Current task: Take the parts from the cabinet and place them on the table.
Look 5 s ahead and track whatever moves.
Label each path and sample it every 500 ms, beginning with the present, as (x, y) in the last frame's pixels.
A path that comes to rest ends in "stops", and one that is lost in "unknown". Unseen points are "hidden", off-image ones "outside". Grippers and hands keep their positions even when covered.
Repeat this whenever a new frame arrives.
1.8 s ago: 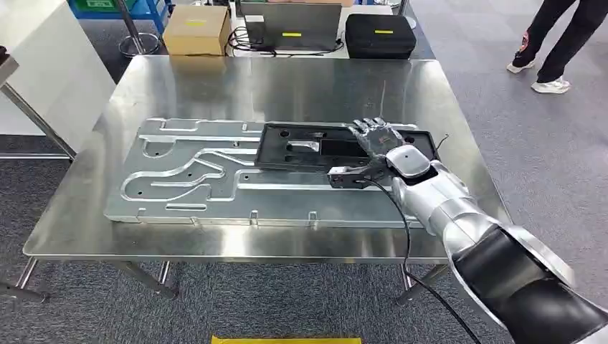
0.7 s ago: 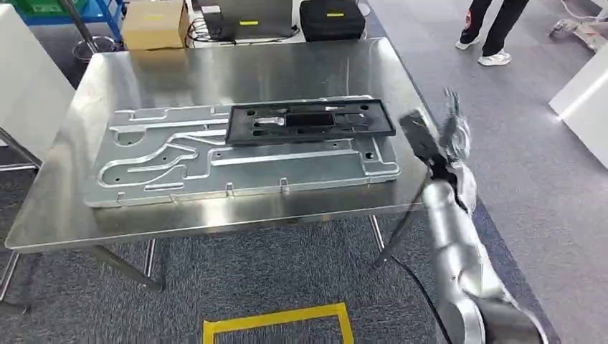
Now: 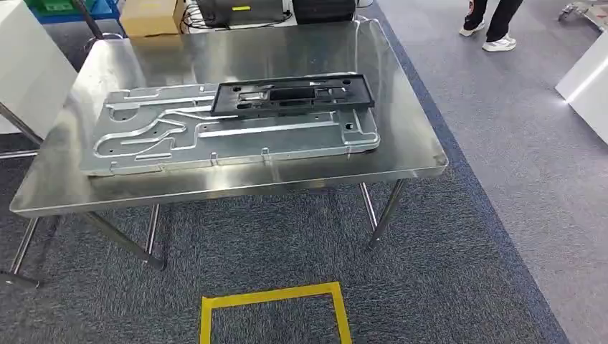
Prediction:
black plastic panel: (292, 96) (286, 77) (281, 60) (277, 47) (274, 34) hidden hidden hidden hidden hidden hidden

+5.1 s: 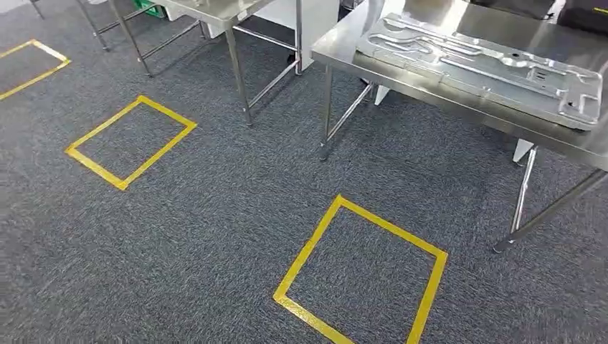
black plastic panel: hidden hidden hidden hidden hidden hidden hidden hidden hidden (8, 132) (35, 120)

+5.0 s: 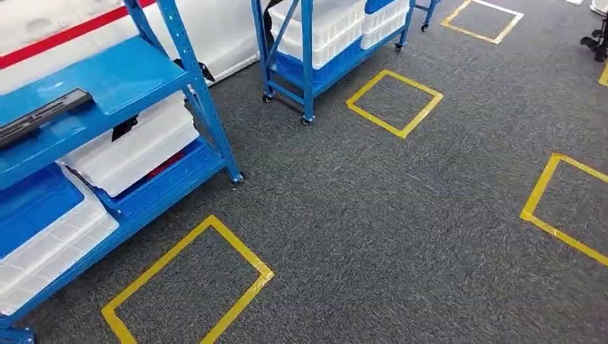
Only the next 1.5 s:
black plastic panel: (35, 120) (83, 96) (137, 78) (166, 67)

